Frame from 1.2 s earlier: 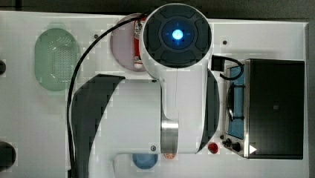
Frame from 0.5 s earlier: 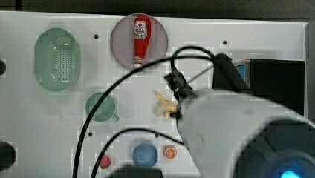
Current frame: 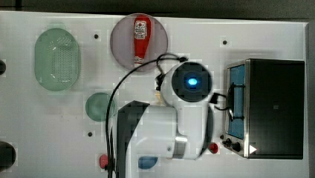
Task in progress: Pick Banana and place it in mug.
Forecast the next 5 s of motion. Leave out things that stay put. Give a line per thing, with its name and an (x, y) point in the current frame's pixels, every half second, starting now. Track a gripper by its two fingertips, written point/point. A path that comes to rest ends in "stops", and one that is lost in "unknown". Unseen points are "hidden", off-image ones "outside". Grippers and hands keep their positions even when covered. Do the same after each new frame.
yellow peeled banana: (165, 105) hidden hidden hidden hidden hidden hidden (113, 113) (93, 114) (92, 113) (102, 109)
gripper: (179, 109)/(164, 88) (172, 123)/(158, 106) (174, 113)/(163, 97) (170, 118)/(161, 106) (167, 107)/(162, 101) (174, 114)/(168, 105) (177, 102)/(170, 91) (134, 112)/(126, 103) (80, 123)/(73, 114) (87, 118)/(82, 110) (99, 125)/(93, 111)

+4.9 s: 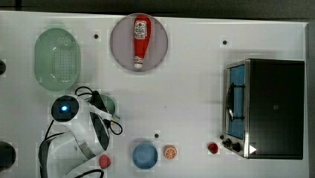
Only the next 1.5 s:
gripper: (99, 126)/(94, 115) (95, 120)/(85, 100) (100, 114)/(91, 92) (144, 104)/(130, 76)

